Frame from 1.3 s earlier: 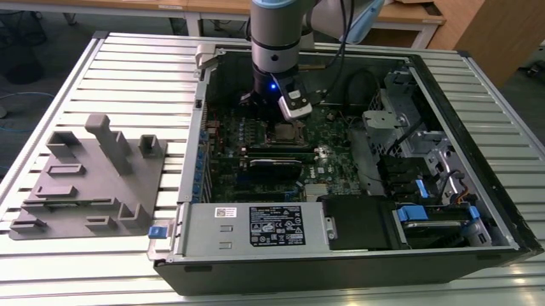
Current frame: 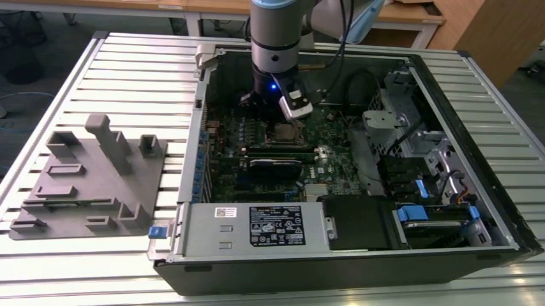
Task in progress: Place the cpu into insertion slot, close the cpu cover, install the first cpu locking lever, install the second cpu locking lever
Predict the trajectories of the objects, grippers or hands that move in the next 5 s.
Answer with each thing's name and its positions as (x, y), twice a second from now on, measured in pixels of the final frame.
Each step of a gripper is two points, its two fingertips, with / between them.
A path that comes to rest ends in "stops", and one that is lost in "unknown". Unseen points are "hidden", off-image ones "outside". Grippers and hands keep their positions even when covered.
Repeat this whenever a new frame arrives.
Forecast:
gripper: (272, 137)/(272, 137) (272, 137)/(272, 137) (272, 138)/(272, 138) (272, 138)/(272, 138) (272, 137)/(272, 137) (272, 136)/(272, 136) (272, 134)/(272, 134) (273, 131)/(272, 131) (273, 130)/(272, 130) (275, 130)/(274, 130) (282, 130)/(282, 130)

